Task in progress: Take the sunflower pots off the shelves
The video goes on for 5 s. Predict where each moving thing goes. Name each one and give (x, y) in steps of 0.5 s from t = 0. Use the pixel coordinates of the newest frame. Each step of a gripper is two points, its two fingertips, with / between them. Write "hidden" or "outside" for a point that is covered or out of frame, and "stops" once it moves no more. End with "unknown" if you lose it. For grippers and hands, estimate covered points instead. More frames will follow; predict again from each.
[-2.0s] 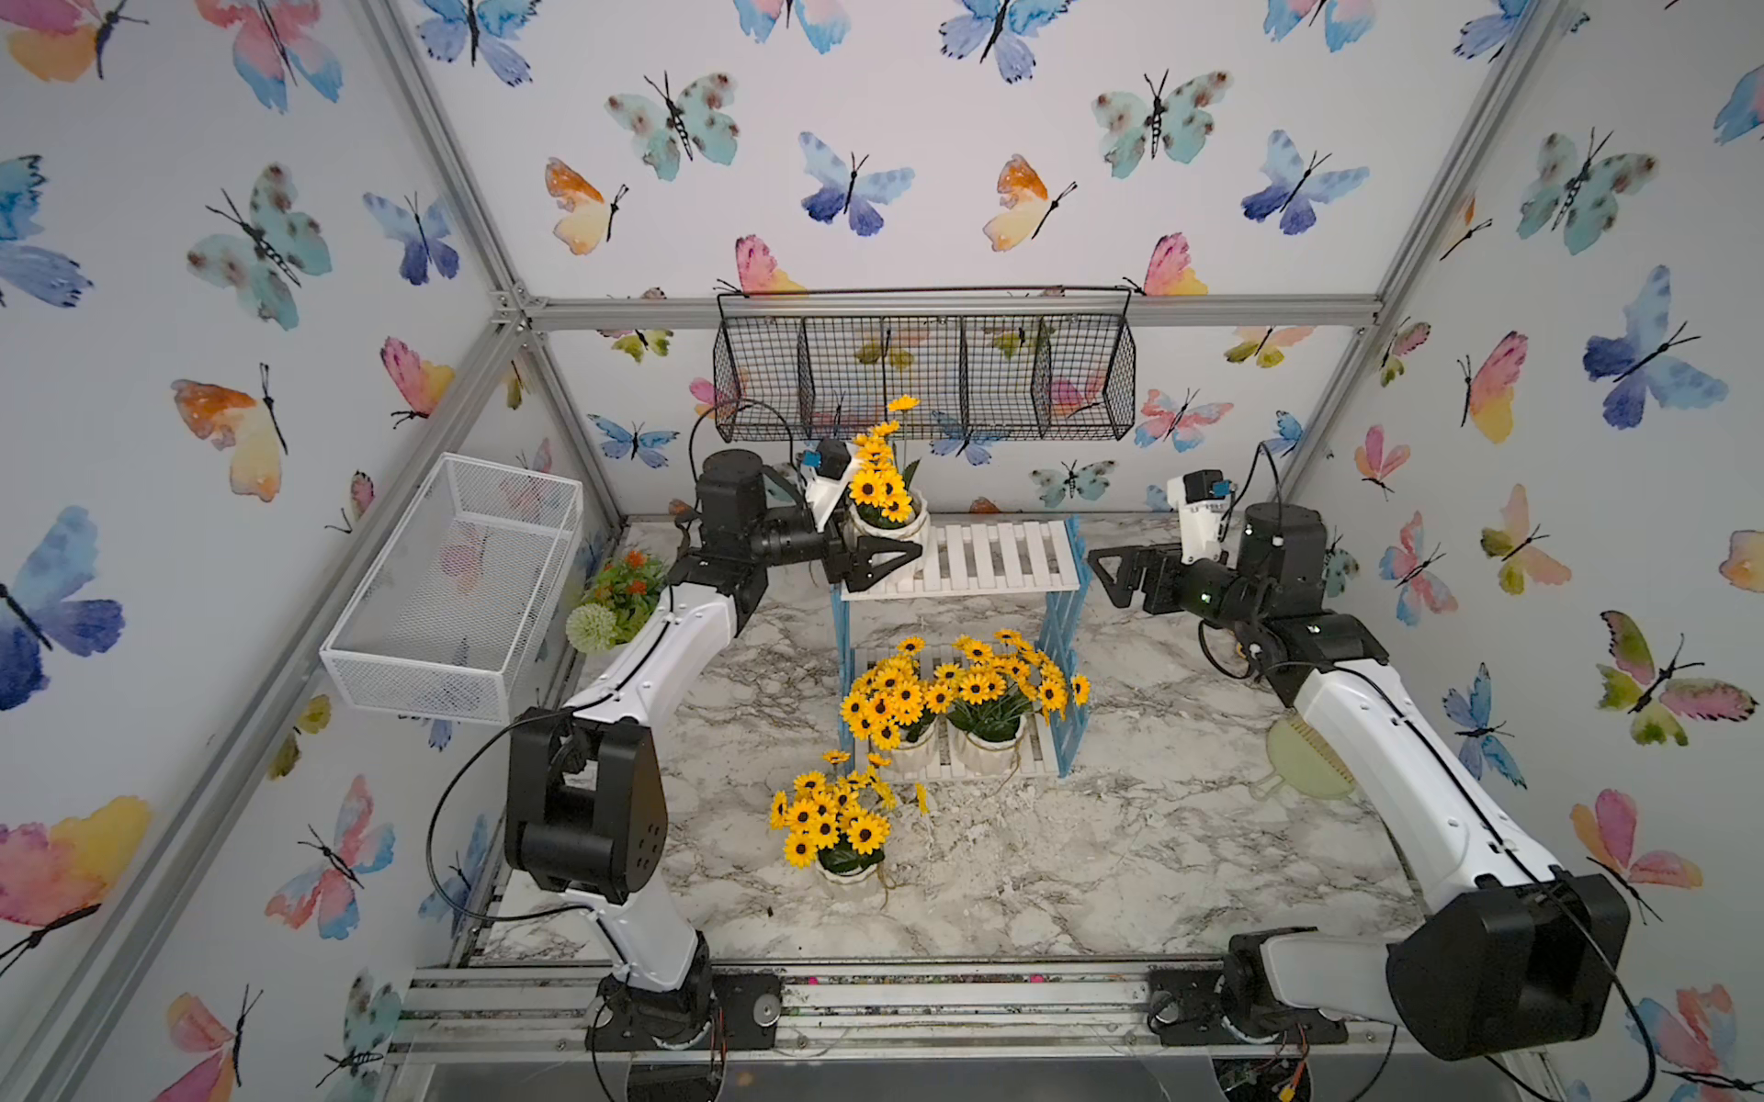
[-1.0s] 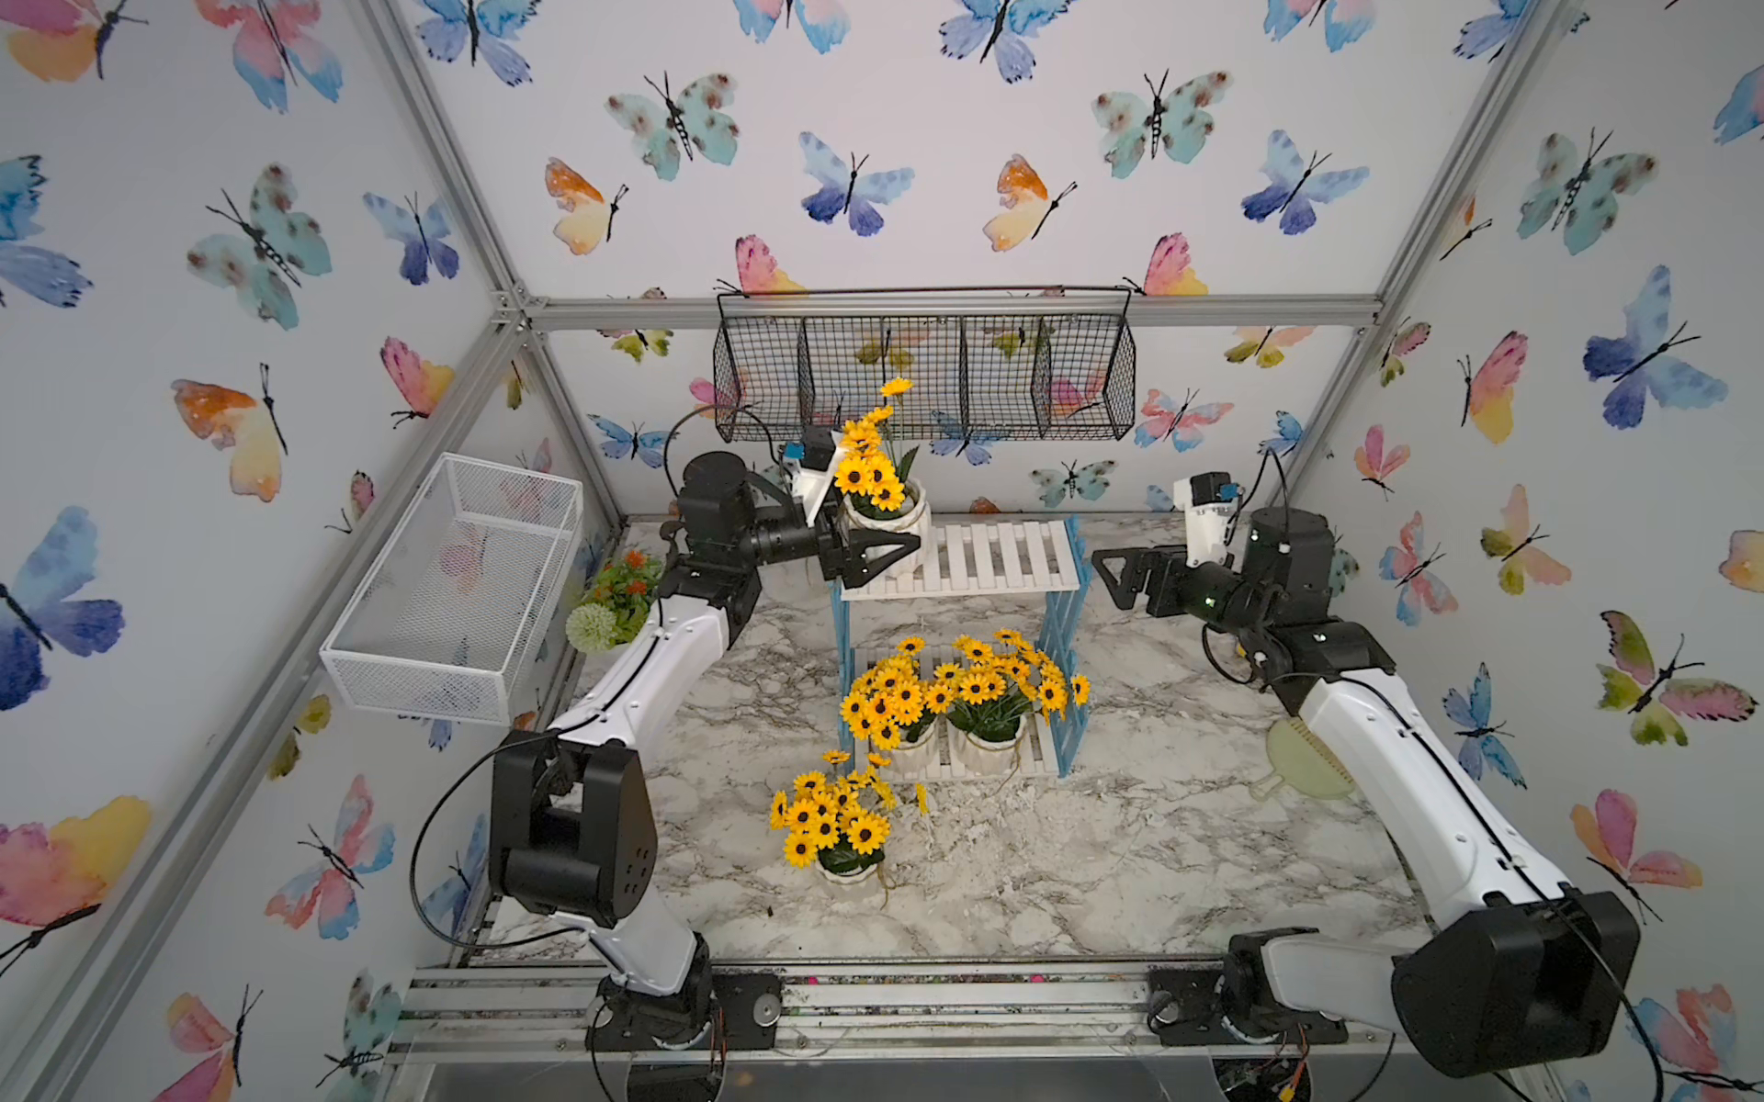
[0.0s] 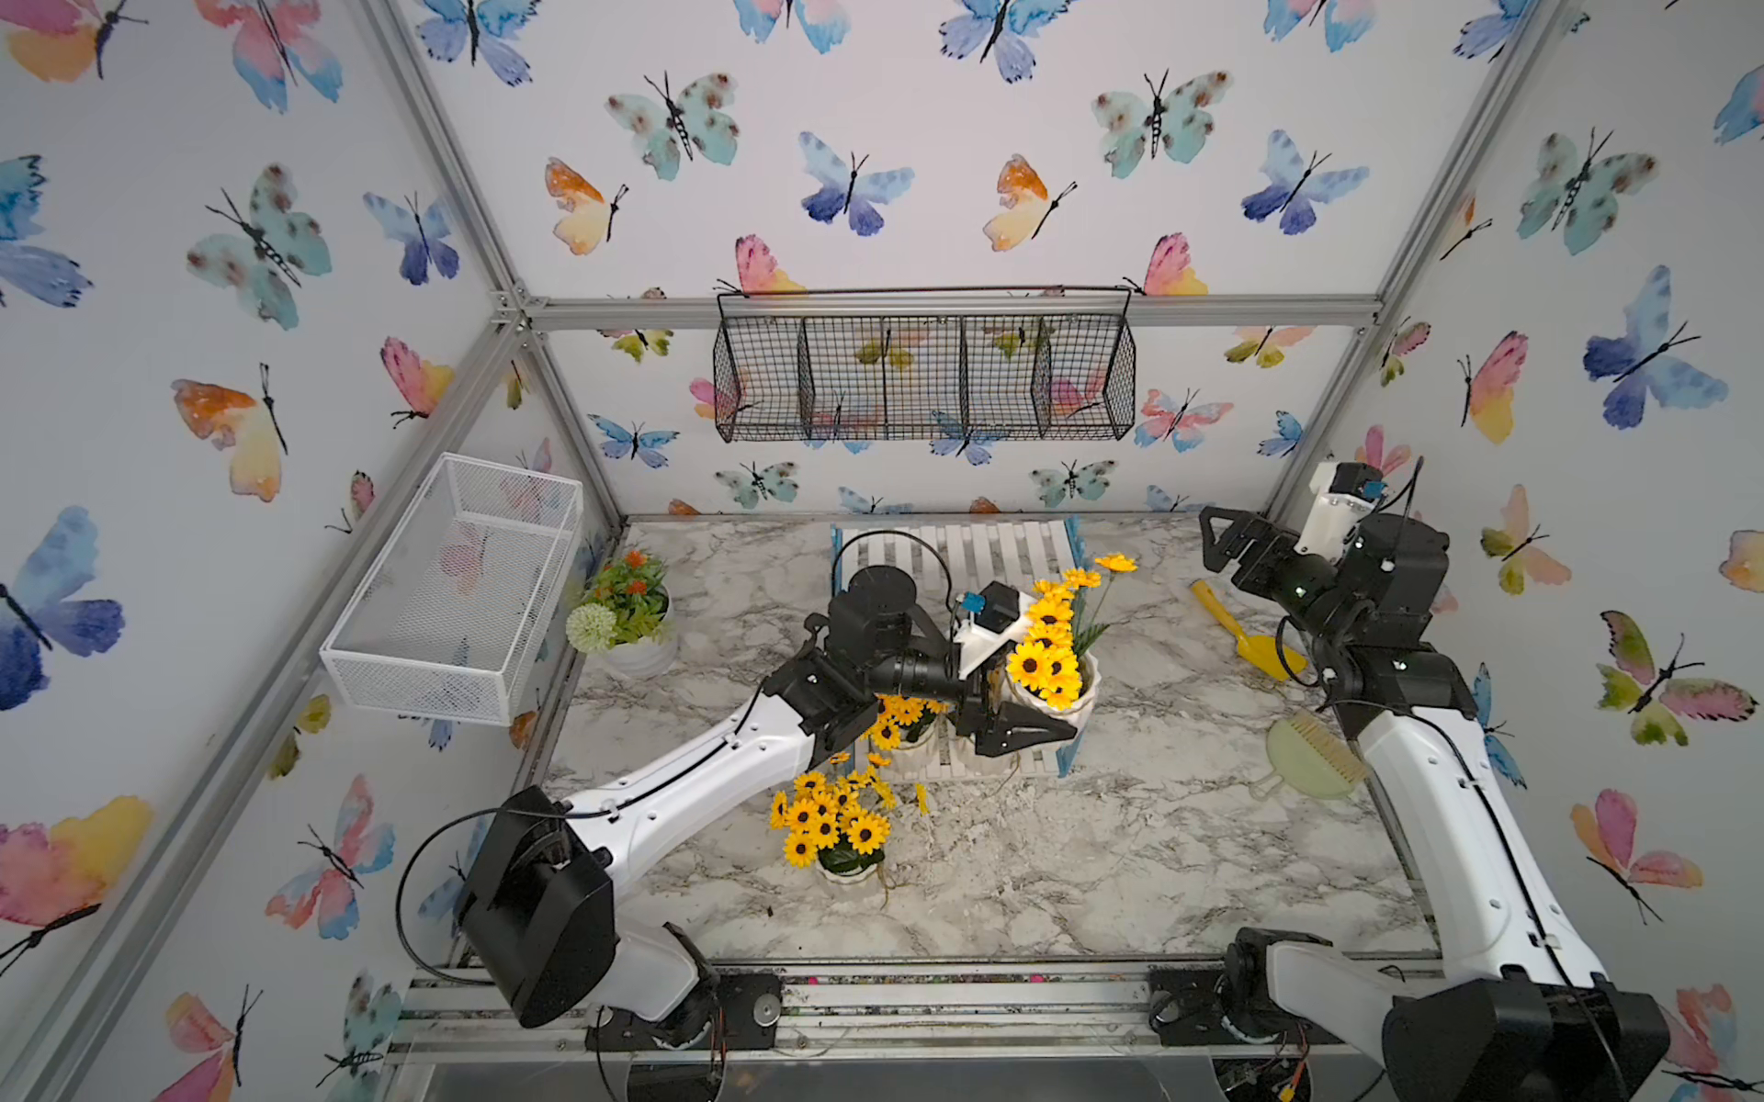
sunflower pot: (1053, 656) (1078, 719) (1102, 755) (1106, 775) (1116, 783) (1130, 788) (1130, 788) (1130, 788) (1129, 792) stops
robot's left gripper: (1064, 643)/(1071, 722) (1089, 704)/(1102, 786) (1115, 747)/(1129, 827) (1108, 776)/(1125, 847) (1118, 784)/(1134, 851) (1128, 789)/(1146, 856) stops
robot's right gripper: (1205, 512)/(1267, 535) (1211, 535)/(1272, 561) (1211, 542)/(1271, 569) (1211, 544)/(1270, 571) (1209, 544)/(1268, 571) (1205, 547)/(1262, 573) stops

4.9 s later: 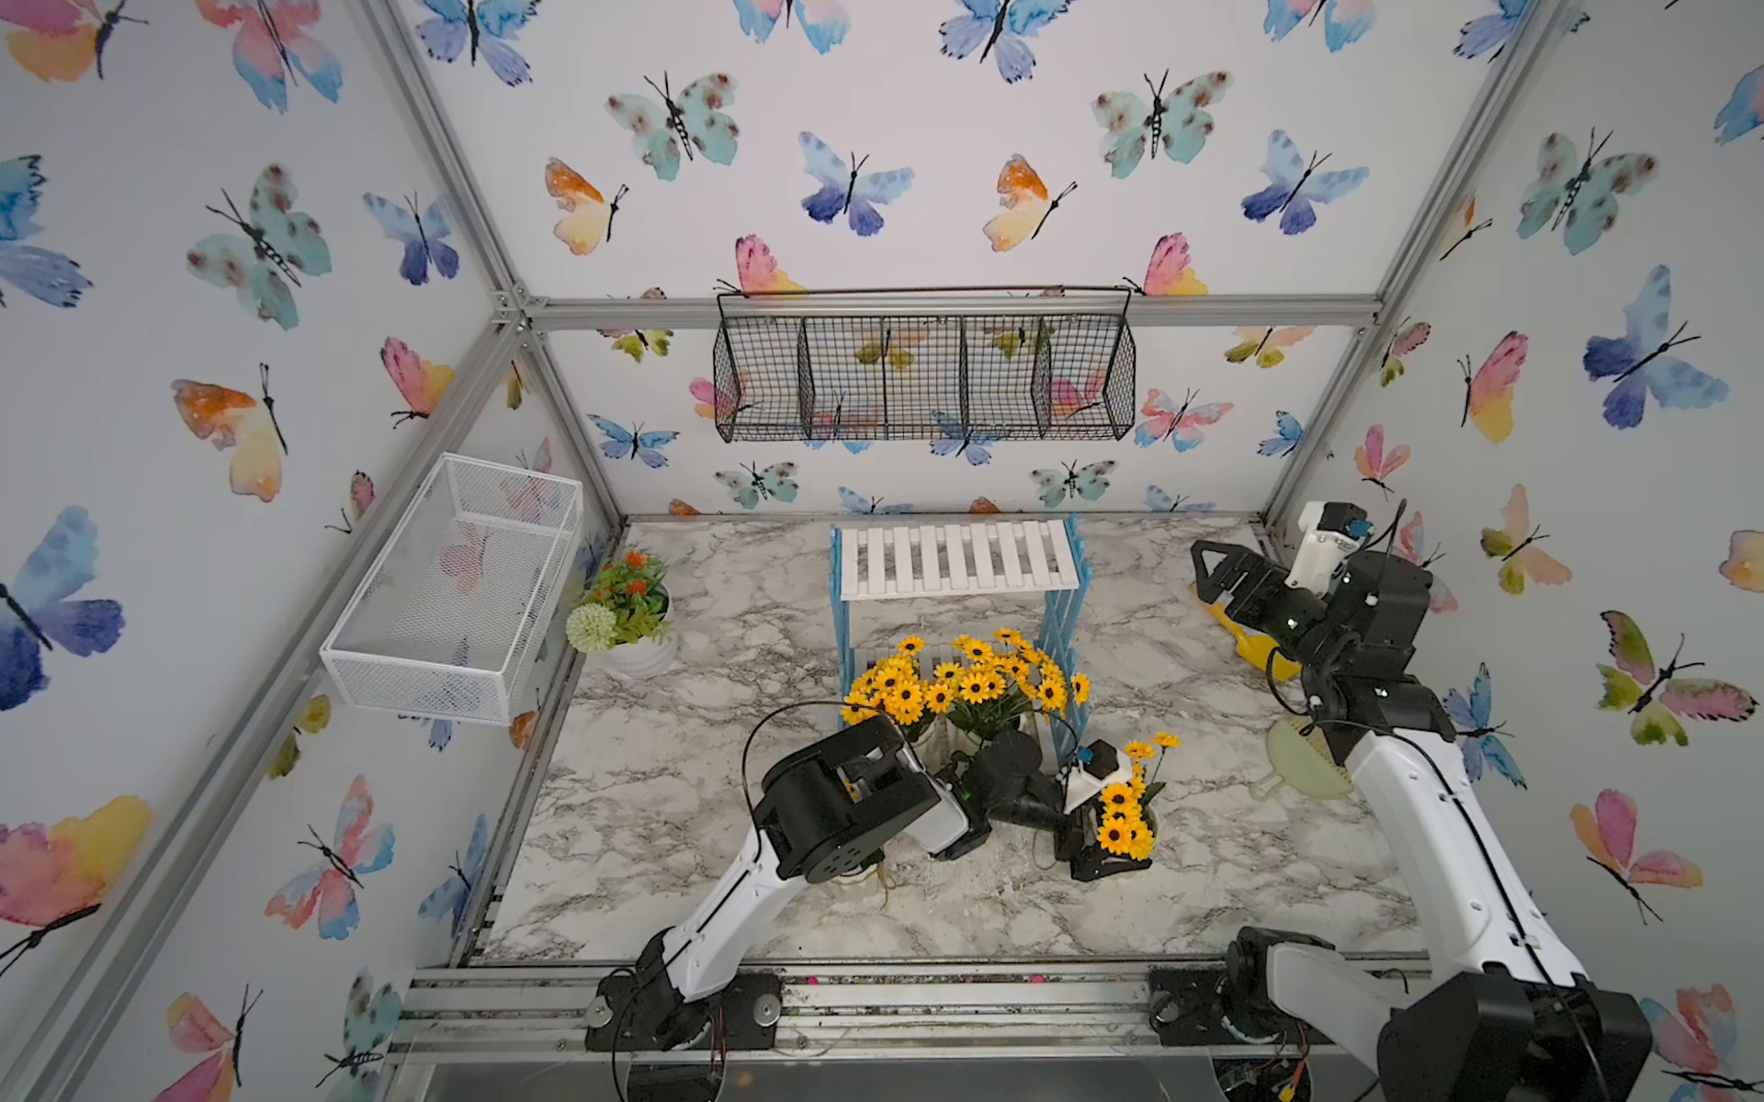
robot's left gripper: (1136, 792)/(1148, 861) (1132, 770)/(1150, 844) (1133, 735)/(1155, 816) (1067, 552)/(1130, 622) (813, 458)/(897, 486) (701, 510)/(780, 505) (690, 524)/(765, 513) stops
robot's right gripper: (1196, 545)/(1251, 570) (1194, 546)/(1249, 569) (1192, 547)/(1247, 569) (1123, 547)/(1182, 552) (984, 649)/(1046, 614) (954, 746)/(1005, 701) (961, 774)/(1004, 735) (965, 761)/(1002, 729) (965, 754)/(998, 725) stops

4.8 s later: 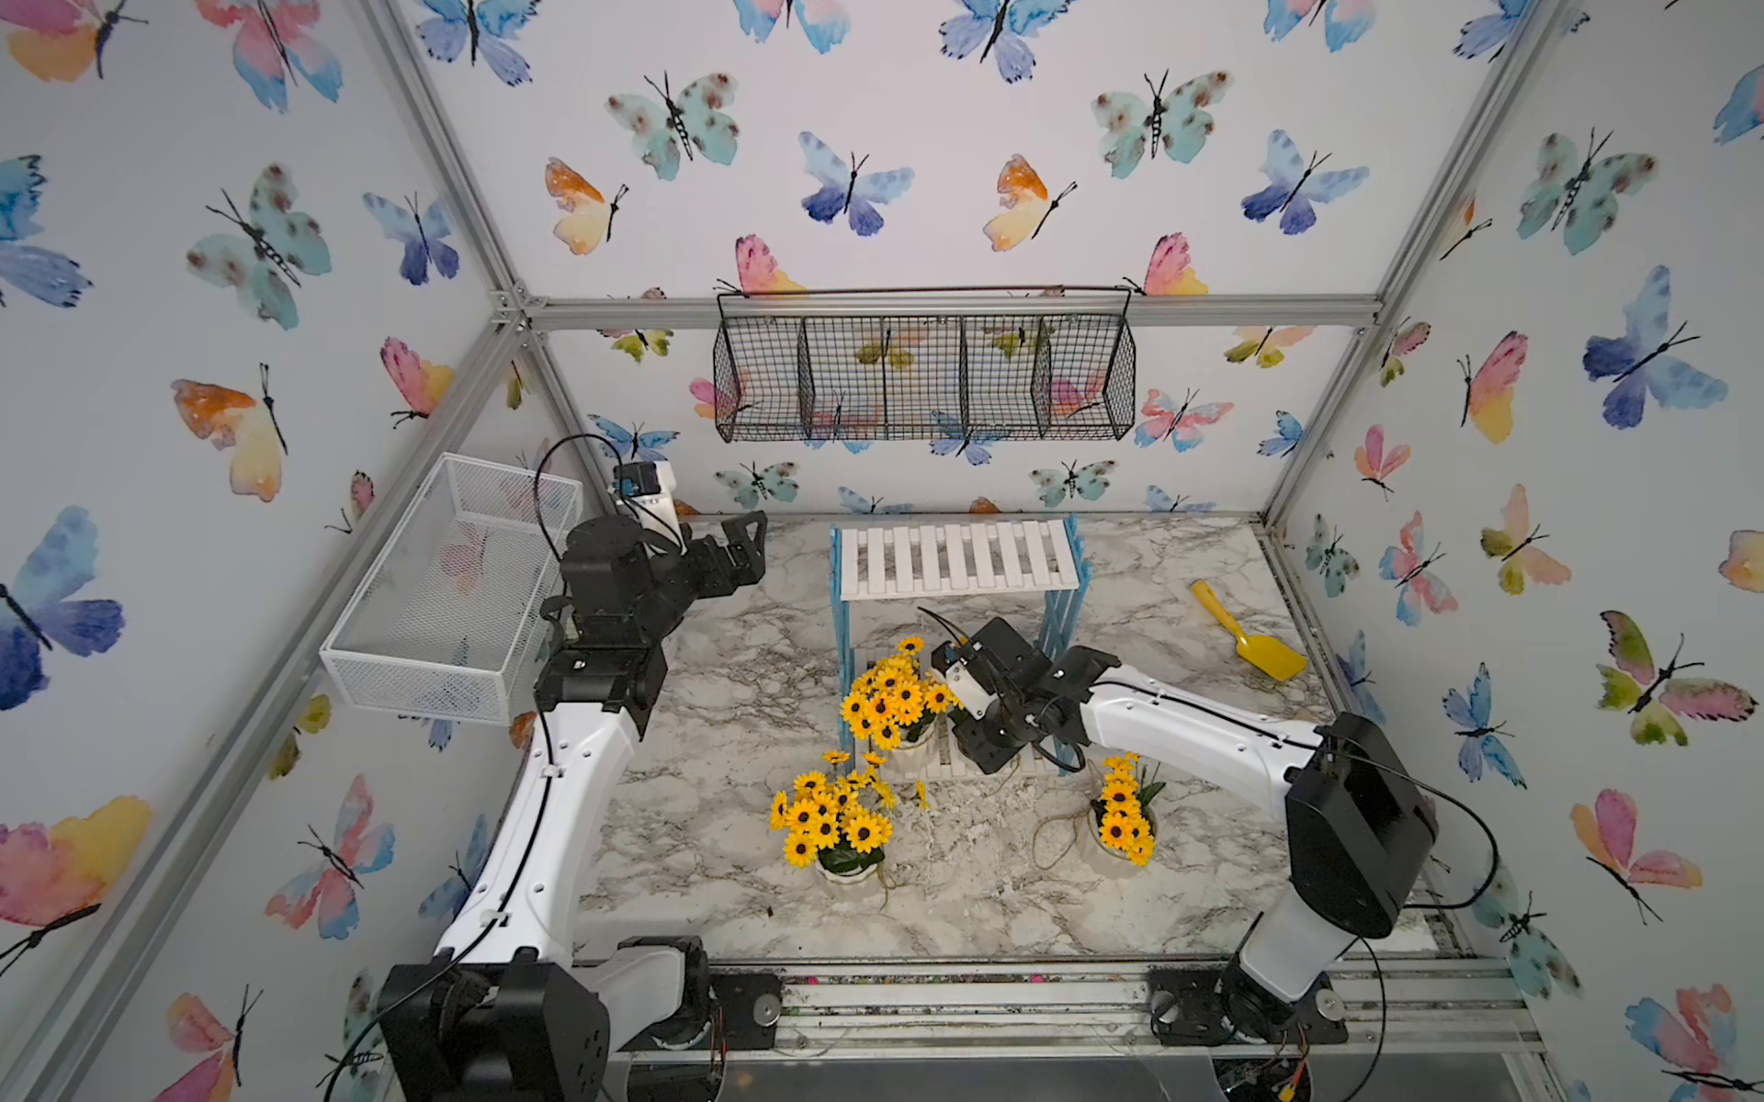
sunflower pot: (998, 697) (996, 697) (994, 697) (989, 697) (993, 710) (1002, 742) (1010, 765) (1018, 775) stops
robot's right gripper: (964, 749)/(989, 727) (969, 742)/(984, 729) (974, 735)/(980, 730) (968, 737)/(974, 731) (967, 755)/(973, 749) (981, 793)/(987, 787) (989, 816)/(995, 811) (1002, 824)/(1009, 818) (999, 831)/(1018, 816) (987, 819)/(1018, 795) (952, 774)/(1004, 735)

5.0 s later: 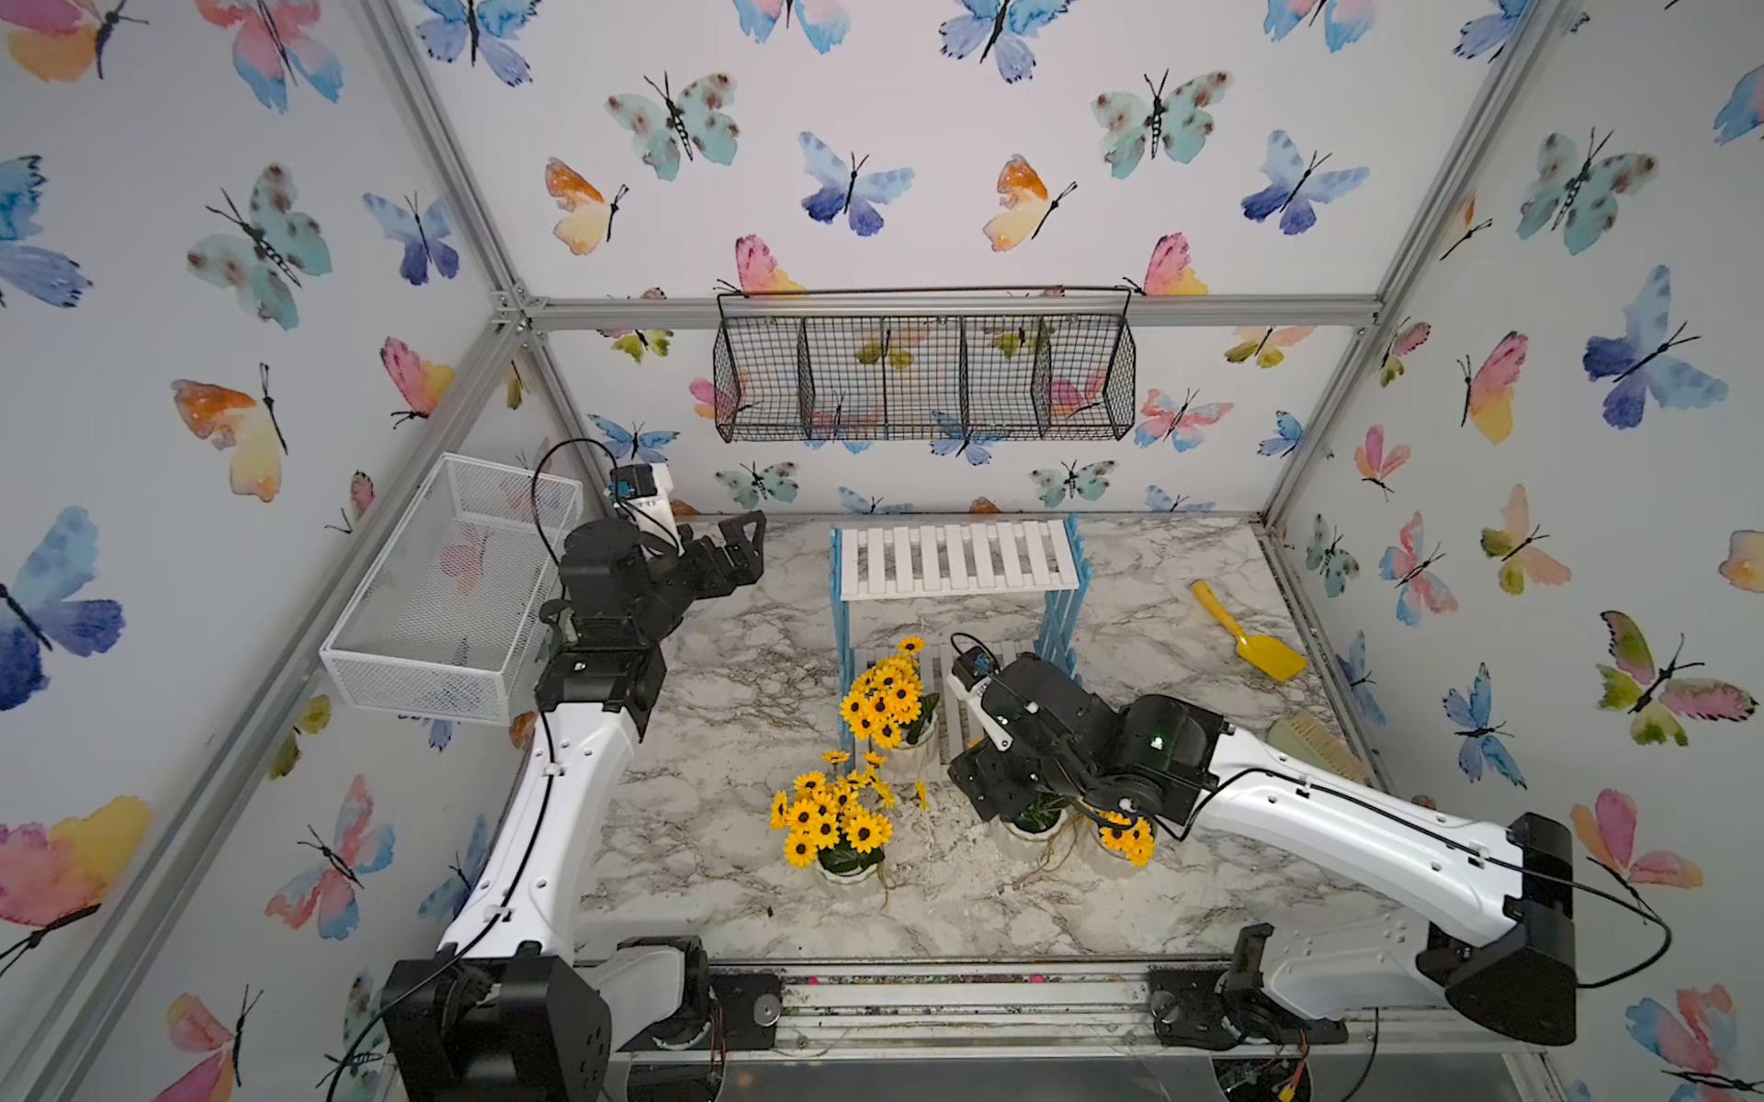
sunflower pot: (896, 705) (896, 705) (896, 705) (894, 705) (891, 702) (890, 698) (893, 698) (898, 701) (909, 710) (922, 731) (929, 760)
robot's right gripper: (952, 774)/(1004, 735) (943, 714)/(996, 683) (936, 719)/(983, 692) (917, 711)/(962, 685) (913, 717)/(955, 693) (912, 719)/(944, 699) (918, 708)/(932, 700) (921, 704)/(928, 699) (931, 702)/(938, 698) (945, 731)/(952, 726) (947, 765)/(953, 760)

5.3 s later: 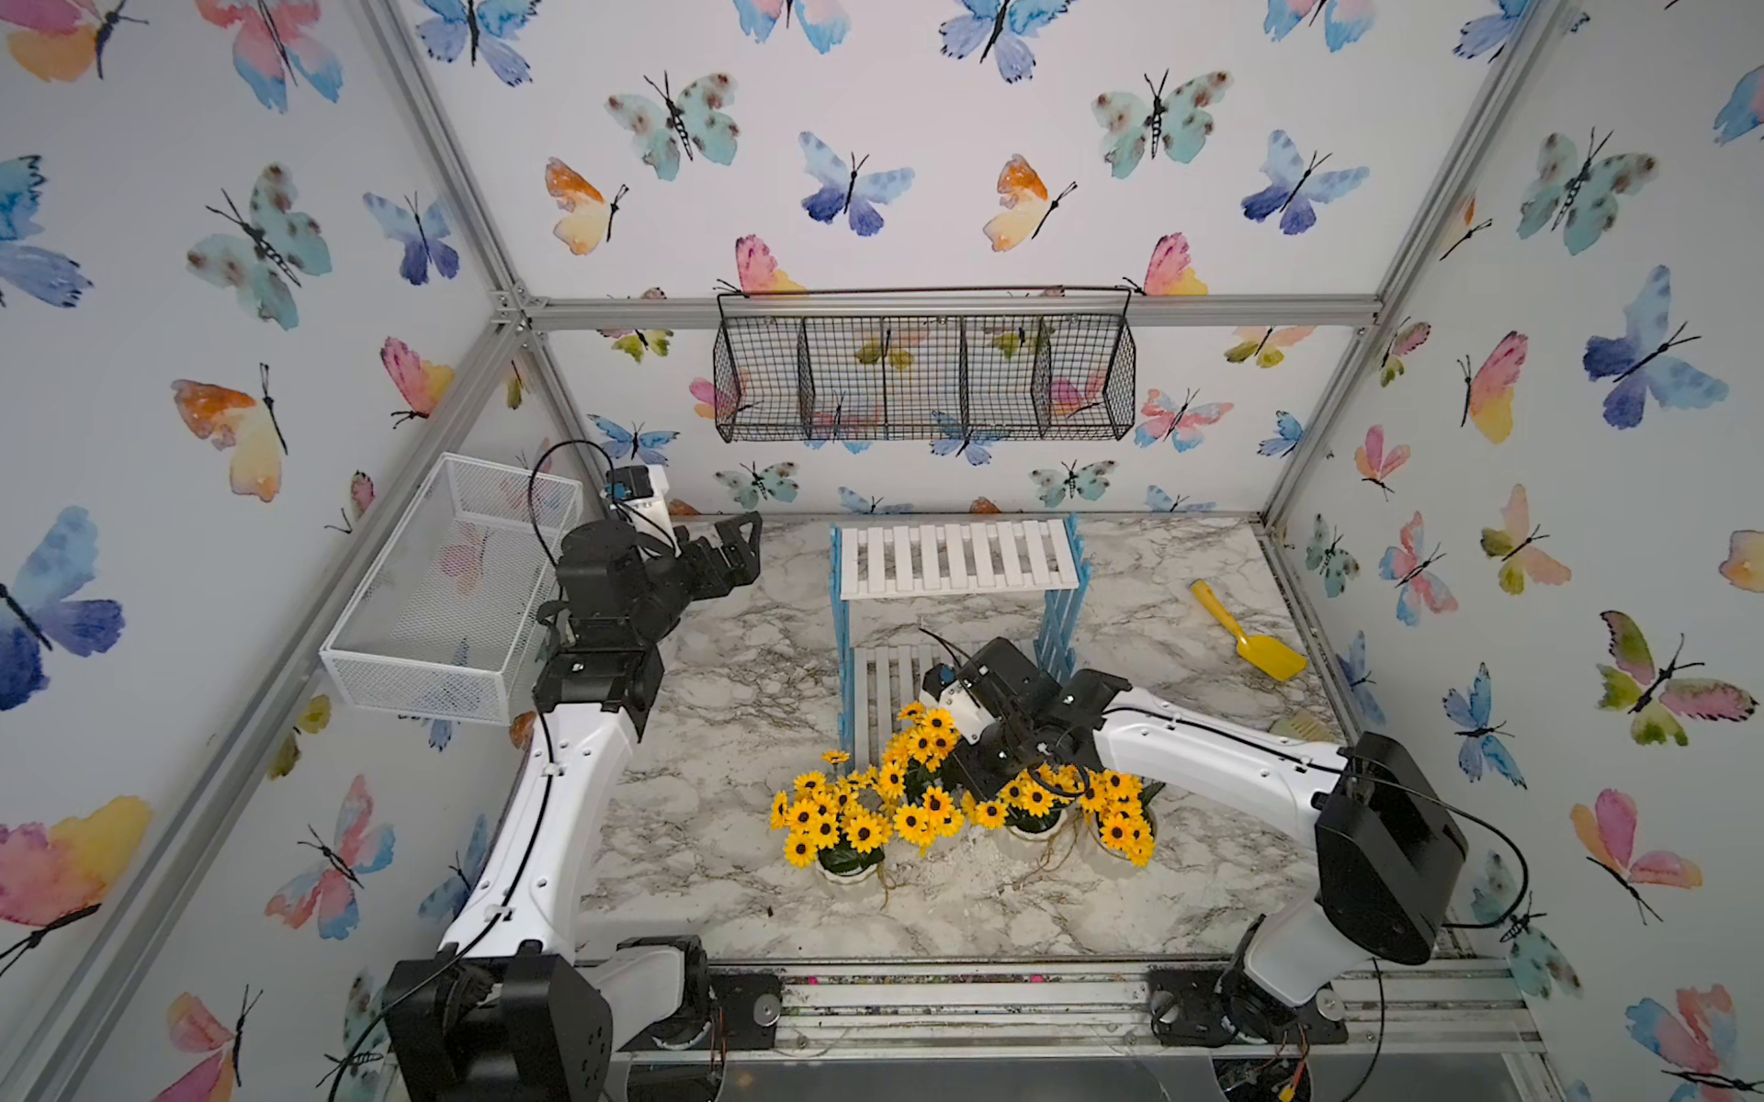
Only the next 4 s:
robot's left gripper: (688, 531)/(758, 518) (688, 531)/(758, 518) (688, 531)/(758, 518) (687, 531)/(756, 518) (686, 531)/(755, 518) (666, 524)/(736, 510) (691, 557)/(754, 543) (676, 630)/(747, 619) (684, 693)/(758, 689)
robot's right gripper: (951, 776)/(957, 771) (956, 794)/(961, 789) (946, 800)/(961, 786) (933, 792)/(970, 756) (946, 737)/(997, 686) (1121, 574)/(1189, 567) (1169, 637)/(1237, 649) (1161, 670)/(1229, 677) (1150, 666)/(1219, 667)

